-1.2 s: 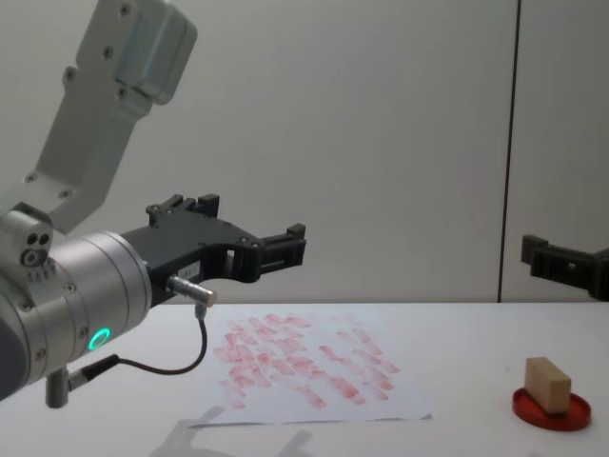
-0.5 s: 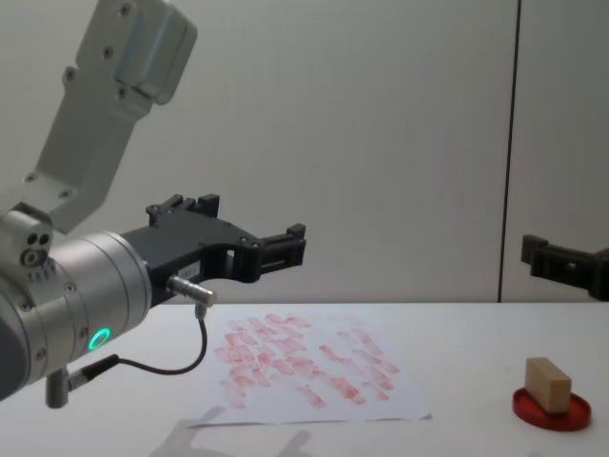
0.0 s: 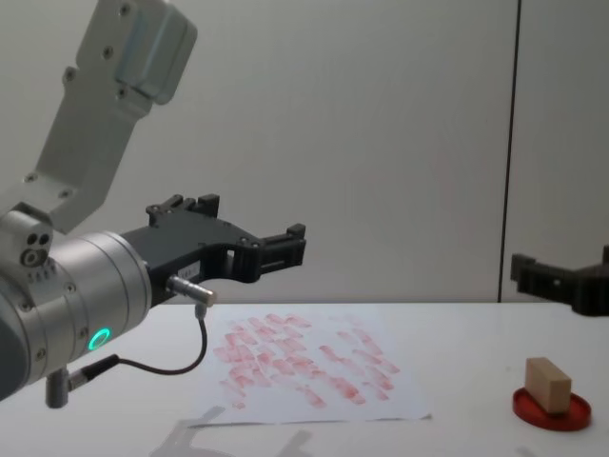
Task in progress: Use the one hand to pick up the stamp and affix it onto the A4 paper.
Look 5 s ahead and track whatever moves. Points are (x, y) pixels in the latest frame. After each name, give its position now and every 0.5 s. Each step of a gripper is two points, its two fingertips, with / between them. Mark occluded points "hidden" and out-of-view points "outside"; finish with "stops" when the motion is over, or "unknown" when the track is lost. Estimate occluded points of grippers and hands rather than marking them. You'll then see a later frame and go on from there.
wooden block stamp: (548, 385) (548, 385) (548, 385) (548, 385) (549, 385) (559, 387) (539, 350) (474, 312) (396, 318) (360, 357) (363, 373)
right gripper: (518, 267)/(607, 258) (510, 319)/(603, 316) (498, 347)/(591, 348) (501, 363)/(582, 365) (524, 372)/(573, 372) (540, 374)/(565, 373) (521, 338)/(546, 337) (458, 303)/(482, 301) (382, 309)/(405, 306) (345, 345)/(369, 340) (347, 357)/(371, 352)

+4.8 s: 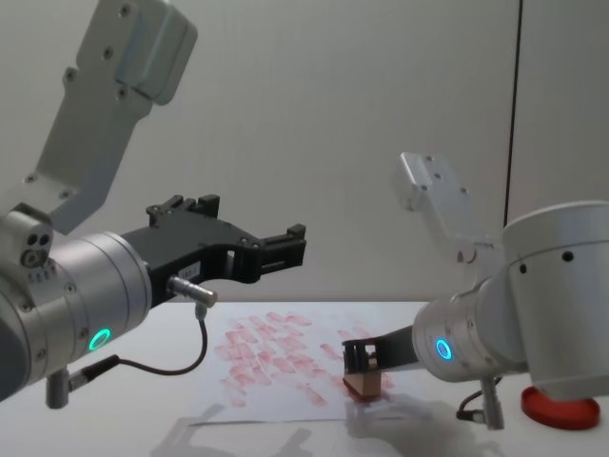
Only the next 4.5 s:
wooden block stamp: (363, 372) (364, 375) (362, 383) (362, 364) (387, 312) (454, 267) (533, 309) (582, 369) (579, 391) (579, 391)
right gripper: (346, 356)/(370, 351) (347, 359)/(371, 354) (347, 370)/(370, 365) (346, 355)/(370, 351) (372, 306)/(396, 303) (439, 263)/(462, 259) (516, 304)/(541, 302) (565, 363)/(591, 362) (530, 365)/(607, 365) (511, 328)/(606, 328)

